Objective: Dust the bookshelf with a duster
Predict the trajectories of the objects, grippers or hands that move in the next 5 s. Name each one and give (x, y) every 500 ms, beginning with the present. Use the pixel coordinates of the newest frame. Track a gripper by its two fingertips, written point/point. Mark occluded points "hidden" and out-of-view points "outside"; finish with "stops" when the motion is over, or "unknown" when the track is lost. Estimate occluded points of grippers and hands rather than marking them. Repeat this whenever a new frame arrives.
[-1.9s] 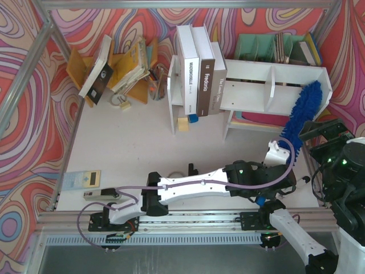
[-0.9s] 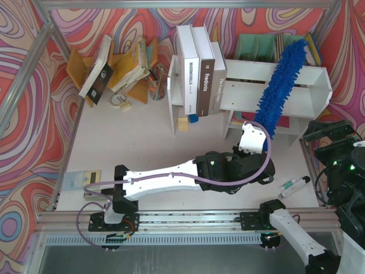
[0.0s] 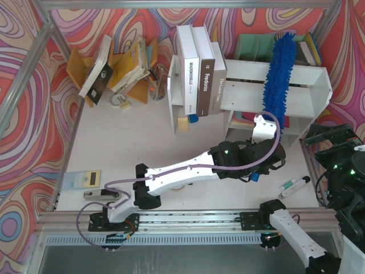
blue fluffy duster: (274, 104) (278, 109) (282, 113) (253, 98) (240, 119) (242, 135) (224, 134) (238, 132) (243, 130) (240, 120) (232, 111)
robot's left gripper: (261, 161)/(268, 163) (277, 177)/(284, 180) (252, 164)/(259, 167) (233, 157)/(240, 158) (221, 173)/(228, 175) (227, 186)/(233, 189) (212, 183)/(219, 185) (220, 181)/(226, 183) (221, 181)/(227, 183) (215, 172)/(221, 175) (206, 158)/(213, 161)
robot's right gripper: (314, 125)/(332, 143) (314, 126)/(332, 144) (312, 126)/(331, 145) (311, 127)/(329, 144) (309, 126)/(328, 144) (308, 126)/(326, 144) stops

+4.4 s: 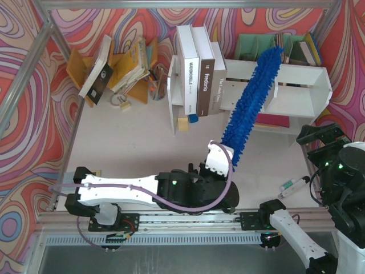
blue fluffy duster: (242, 121) (233, 112) (225, 104) (217, 95) (219, 101) (198, 106) (204, 108) (190, 90) (189, 87) (193, 86) (204, 89)
white Mademoiselle book: (188, 69) (188, 69) (187, 69) (186, 69) (186, 69) (179, 69) (171, 70) stops
dark brown Fredonia book: (204, 70) (203, 70) (202, 70) (202, 70) (201, 70) (193, 69) (184, 70) stops
taupe The Lonely Ones book: (217, 78) (216, 77) (215, 76) (214, 75) (214, 75) (207, 74) (203, 73) stops
robot's left gripper: (217, 175)/(224, 178) (207, 158)/(214, 161) (196, 158)/(203, 160) (200, 156)/(207, 158) (199, 162)/(205, 165) (169, 157)/(175, 160) (173, 157)/(179, 161) (169, 146)/(176, 149) (172, 147)/(179, 150) (168, 142)/(174, 144) (180, 141)/(186, 144)

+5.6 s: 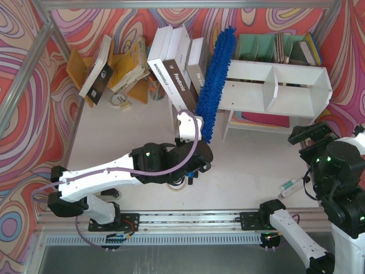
blue fluffy duster: (210, 101) (213, 95) (207, 88) (210, 94) (210, 103) (210, 103) (209, 103) (208, 97) (209, 95) (204, 81) (163, 72)
robot's left gripper: (196, 153)/(203, 154) (200, 149)/(206, 151) (193, 148)/(200, 149) (196, 150)/(203, 151) (196, 154)/(202, 155) (196, 150)/(202, 151) (194, 156)/(201, 158) (195, 147)/(201, 149) (195, 156)/(202, 158) (196, 140)/(203, 142) (166, 130)/(173, 130)

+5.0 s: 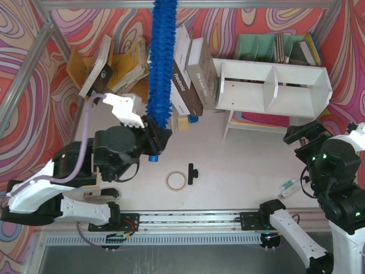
blue fluffy duster: (161, 72) (153, 71) (154, 71) (157, 75) (138, 73) (131, 85) (157, 115) (163, 128) (162, 129) (160, 132) (152, 138)
robot's left gripper: (165, 130)/(171, 130) (166, 134)/(173, 134) (161, 135)/(167, 135) (169, 135)/(175, 136) (140, 133)/(146, 133) (141, 146)/(147, 145) (155, 159)/(162, 159) (159, 170)/(165, 171) (156, 169)/(162, 169) (157, 178)/(162, 178) (153, 183)/(158, 182)

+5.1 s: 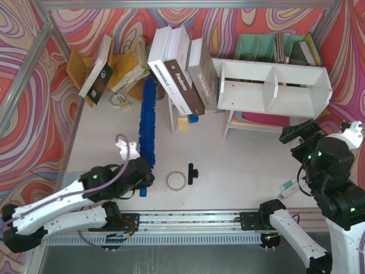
blue fluffy duster: (147, 134) (128, 107) (137, 101) (147, 95) (151, 91) (159, 92) (153, 90) (174, 95) (193, 108) (190, 115) (189, 112)
robot's left gripper: (148, 178)/(154, 177) (138, 161)/(143, 160) (150, 153)/(155, 154) (151, 150)/(156, 151) (160, 152)/(165, 154) (163, 152)/(168, 154) (161, 151)/(166, 153) (171, 153)/(176, 157) (175, 160)/(180, 164) (169, 166)/(174, 169) (170, 162)/(175, 166)
robot's right gripper: (286, 128)/(304, 143) (285, 128)/(303, 143) (284, 128)/(302, 143) (283, 129)/(301, 143) (281, 128)/(299, 143) (280, 128)/(298, 143) (278, 128)/(296, 142) stops

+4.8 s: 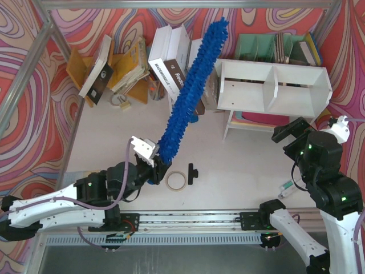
blue fluffy duster: (185, 105) (194, 125) (194, 118) (195, 119) (193, 112) (194, 120) (193, 112) (200, 116) (205, 108) (216, 112) (232, 121)
robot's left gripper: (167, 158)/(172, 162) (169, 168)/(174, 172) (172, 159)/(177, 163) (172, 169)/(176, 172) (173, 160)/(177, 164) (172, 167)/(176, 170) (173, 161)/(178, 164) (180, 166)/(185, 169) (179, 158)/(184, 160) (197, 158)/(202, 161) (212, 169)/(217, 172)

